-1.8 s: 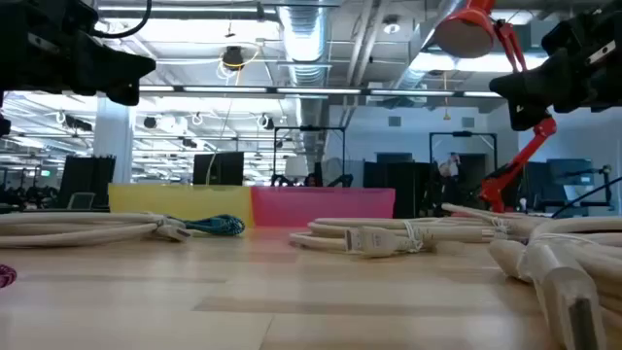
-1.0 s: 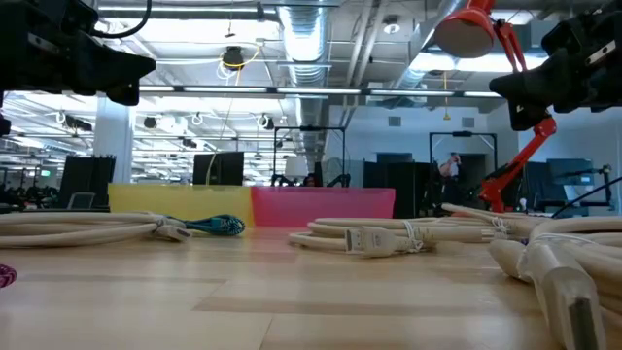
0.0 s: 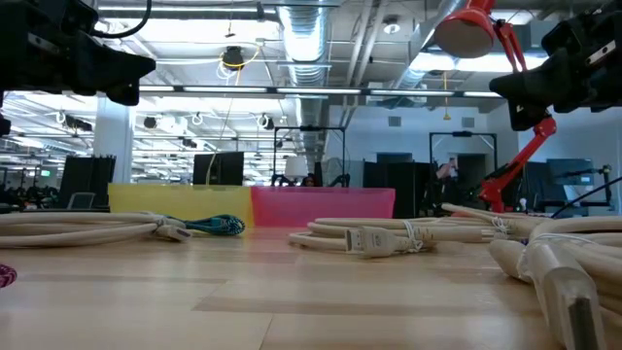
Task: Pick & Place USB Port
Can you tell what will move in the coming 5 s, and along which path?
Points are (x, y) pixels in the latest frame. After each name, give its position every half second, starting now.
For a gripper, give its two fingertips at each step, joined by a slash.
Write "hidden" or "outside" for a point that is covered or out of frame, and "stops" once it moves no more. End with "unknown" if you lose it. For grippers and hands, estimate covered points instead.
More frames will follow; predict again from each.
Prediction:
robot's left gripper: (153, 66)/(153, 66) (153, 65)/(153, 65) (153, 61)/(153, 61) (156, 38)/(156, 38) (199, 31)/(199, 30) (219, 16)/(219, 16) (209, 29)/(209, 29) stops
robot's right gripper: (492, 84)/(492, 84) (491, 85)/(491, 85) (490, 85)/(490, 85) (491, 56)/(491, 56) (491, 44)/(491, 44) (483, 46)/(483, 46) (492, 118)/(492, 118) (492, 161)/(492, 161) (503, 196)/(514, 195) (497, 233)/(509, 226) (503, 235)/(504, 234)

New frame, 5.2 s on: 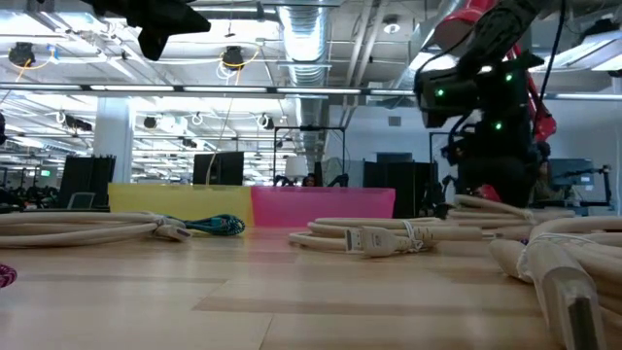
coiled white cable: (506, 217) (481, 139) (454, 89) (428, 59) (401, 28) (365, 37) (332, 93) (314, 150) (318, 178) hidden hidden
robot's right gripper: (509, 222)/(510, 221) (488, 161)/(489, 162) (460, 95)/(461, 97) (435, 54)/(436, 57) (411, 47)/(412, 49) (372, 67)/(373, 69) (343, 126)/(345, 127) (336, 166)/(337, 167) (344, 194)/(346, 194) (339, 192)/(348, 192) (306, 147)/(316, 149)

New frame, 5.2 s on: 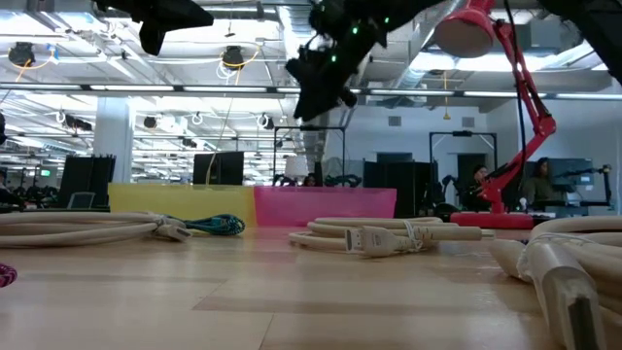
robot's right gripper: (297, 120)/(303, 122) (325, 76)/(327, 77) (352, 57)/(352, 57) (403, 19)/(403, 20) outside (445, 10)/(445, 11) (493, 32)/(493, 32) (527, 30)/(527, 30) (601, 41)/(601, 41) outside outside

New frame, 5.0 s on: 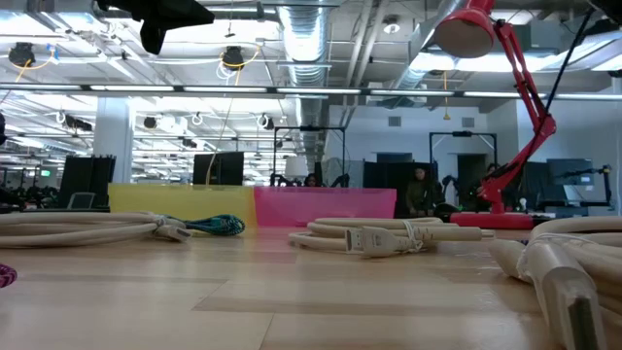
bundled gray cable: hidden hidden hidden hidden hidden hidden (612, 115) (573, 59) (459, 49) (396, 45) (342, 49)
robot's right gripper: outside outside outside outside outside outside outside outside (472, 74)/(472, 75) (403, 63)/(404, 64) (344, 71)/(345, 72)

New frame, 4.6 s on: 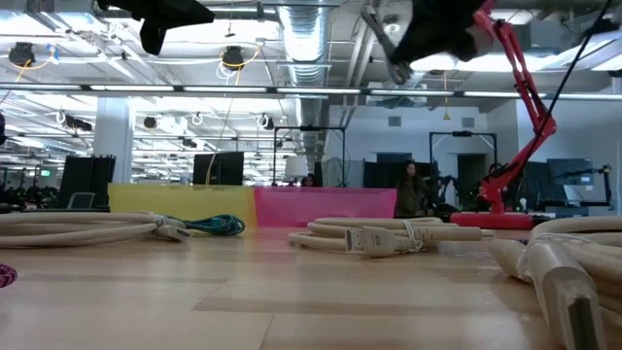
bundled gray cable: (386, 45) (331, 50) (281, 36) (253, 33) (241, 29) (239, 26) (238, 23) (232, 26) (212, 42) (192, 75) (188, 110)
robot's left gripper: (213, 19)/(213, 19) (214, 19)/(214, 18) (229, 26)/(230, 9) (236, 23)/(238, 3) (237, 20)/(238, 1) (238, 15)/outside (247, 13)/(247, 9) (243, 8)/(243, 5) (213, 23)/(214, 21) (197, 62)/(198, 61) (199, 100)/(200, 100)
robot's right gripper: (391, 64)/(392, 65) (334, 74)/(335, 75) (283, 59)/(283, 60) (246, 55)/(247, 57) (239, 43)/(239, 45) (236, 35)/(236, 37) (236, 37)/(237, 39) (248, 24)/(253, 43) (310, 17)/(316, 33) (368, 15)/(371, 23) (401, 21)/(401, 21)

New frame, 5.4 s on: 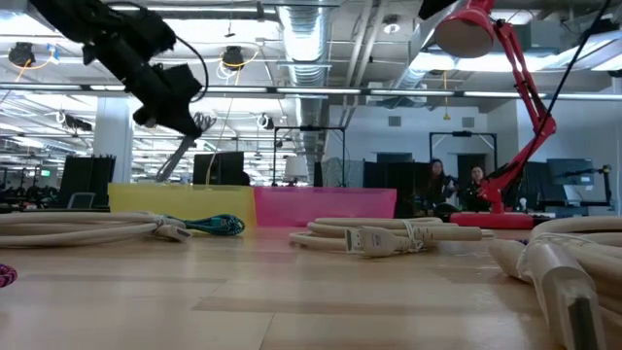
bundled gray cable: (185, 146) (190, 178) hidden hidden hidden hidden hidden hidden hidden hidden hidden
robot's left gripper: (196, 139)/(197, 139) (197, 174)/(198, 174) (199, 175)/(205, 175) (218, 126)/(220, 125) (216, 42)/(216, 42) (214, 6)/(214, 6) outside stops
robot's right gripper: (420, 19)/(420, 19) (424, 14)/(424, 14) (424, 14)/(424, 14) (424, 14)/(424, 14) (423, 13)/(423, 13) (421, 8)/(421, 8) (425, 5)/(425, 5) (422, 14)/(422, 14) outside outside outside

